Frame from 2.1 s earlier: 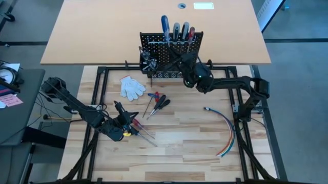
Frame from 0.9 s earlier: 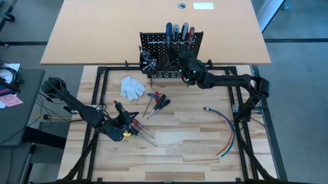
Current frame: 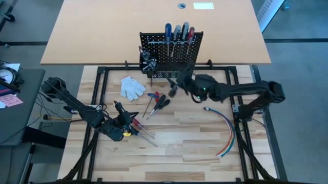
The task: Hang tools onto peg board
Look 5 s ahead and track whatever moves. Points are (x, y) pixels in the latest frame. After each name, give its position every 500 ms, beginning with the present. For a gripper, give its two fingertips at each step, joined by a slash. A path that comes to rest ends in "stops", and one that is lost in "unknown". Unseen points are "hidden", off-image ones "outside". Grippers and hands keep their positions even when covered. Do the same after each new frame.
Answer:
black screwdriver: (159, 108) (159, 108) (159, 108) (159, 109) (159, 109) (158, 111) (157, 113) (157, 113) (156, 113) (169, 103) (178, 85)
robot's right gripper: (164, 74)/(169, 67) (172, 114)/(173, 106) (164, 119)/(166, 112) (166, 107)/(166, 100) (166, 109)/(165, 103) (164, 111)/(164, 104) (163, 118)/(161, 110) (161, 116)/(160, 110) (159, 116)/(159, 112) (173, 99)/(172, 95) (185, 70)/(182, 68)

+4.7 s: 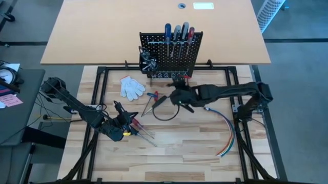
black screwdriver: (177, 96) (178, 78) (177, 78) (176, 78) (175, 78) (174, 75) (173, 72) (174, 70) stops
robot's right gripper: (177, 85)/(176, 82) (187, 67)/(184, 65) (184, 71)/(181, 69) (185, 71)/(182, 69) (184, 72)/(179, 71) (182, 72)/(177, 70) (178, 80)/(176, 74) (177, 88)/(176, 83) (170, 76)/(171, 73) (172, 83)/(172, 80) (171, 73)/(172, 70)

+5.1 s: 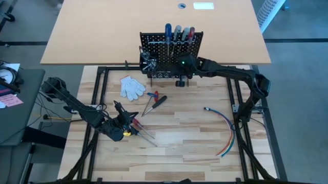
black screwdriver: (155, 105) (155, 105) (155, 105) (155, 105) (155, 107) (153, 111) stops
red T-handle hex key: (156, 97) (156, 97) (156, 97) (156, 97) (156, 97) (156, 97) (157, 98) (165, 103) (169, 103) (167, 105) (165, 107)
robot's left gripper: (139, 112)/(139, 112) (139, 112)/(139, 112) (139, 113)/(139, 113) (139, 113)/(139, 113) (139, 113)/(139, 113) (139, 113)/(139, 113) (139, 113)/(139, 113) (139, 114)/(139, 114) (159, 116)/(160, 119) (166, 104)/(169, 112) (168, 106)/(170, 110)
robot's right gripper: (171, 74)/(171, 70) (167, 86)/(167, 82) (165, 110)/(165, 107) (160, 104)/(160, 98) (163, 109)/(163, 102) (159, 102)/(160, 96) (160, 100)/(161, 98) (169, 106)/(169, 106) (173, 103)/(173, 103) (170, 106)/(170, 106) (170, 107)/(170, 107)

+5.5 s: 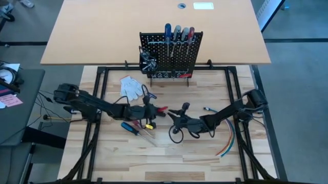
red T-handle hex key: (162, 109) (158, 112) (157, 112) (156, 112) (164, 90) (169, 70) (168, 71) (168, 71) (167, 73) stops
robot's left gripper: (163, 109)/(164, 110) (156, 113)/(156, 114) (156, 113)/(156, 115) (156, 113)/(156, 114) (144, 105)/(146, 109) (144, 105)/(146, 109) (144, 105)/(146, 109) (144, 105)/(146, 109) (144, 105)/(146, 109) (144, 106)/(146, 110) (143, 110)/(144, 114)
robot's right gripper: (168, 113)/(169, 110) (164, 115)/(164, 106) (156, 117)/(156, 111) (158, 114)/(158, 112) (168, 85)/(169, 84) (170, 72)/(172, 71) (169, 73)/(170, 71) (169, 73)/(170, 72) (167, 76)/(172, 70) (164, 90)/(168, 82) (164, 124)/(165, 115)

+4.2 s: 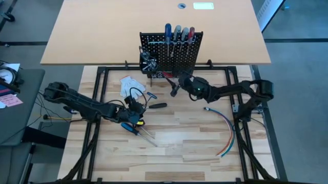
blue and black screwdriver: (137, 133) (137, 133) (137, 133) (137, 135) (132, 144) (128, 156) (125, 166) (124, 166) (132, 151) (139, 141) (142, 137)
red screwdriver: (141, 128) (141, 128) (141, 128) (141, 128) (137, 130) (136, 132) (132, 135) (130, 136) (130, 136) (130, 132) (130, 131)
robot's left gripper: (144, 105)/(146, 109) (142, 109)/(143, 113) (143, 107)/(144, 111) (142, 113)/(142, 117) (136, 124)/(136, 128) (132, 130)/(132, 135) (122, 161)/(120, 166) (120, 177)/(120, 178) (133, 162)/(133, 162) (144, 146)/(144, 146) (138, 145)/(138, 145)
robot's right gripper: (166, 78)/(171, 71) (164, 105)/(166, 97) (162, 126)/(163, 118) (160, 122)/(162, 113) (160, 122)/(162, 113) (159, 128)/(159, 120) (152, 134)/(151, 126) (150, 139)/(149, 130) (151, 152)/(149, 142) (153, 143)/(154, 134) (146, 143)/(147, 137)

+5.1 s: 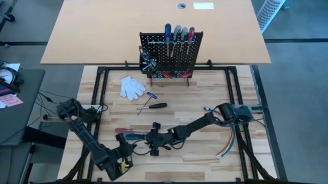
blue and black screwdriver: (142, 137) (145, 135) (150, 122) (154, 93) (156, 50) (160, 35) (160, 34) (158, 34) (157, 34) (158, 36) (157, 38)
red screwdriver: (130, 131) (130, 124) (131, 119) stops
robot's left gripper: (137, 145)/(137, 145) (134, 144)/(134, 144) (135, 146)/(135, 146) (142, 140)/(142, 140) stops
robot's right gripper: (145, 142)/(146, 136) (150, 136)/(150, 133) (157, 127)/(157, 126) (159, 100)/(159, 99) (158, 61)/(158, 61) (161, 47)/(162, 47) (161, 47)/(162, 46) (159, 46)/(160, 45) (160, 45)/(161, 45) (157, 53)/(160, 50) (154, 60)/(160, 55)

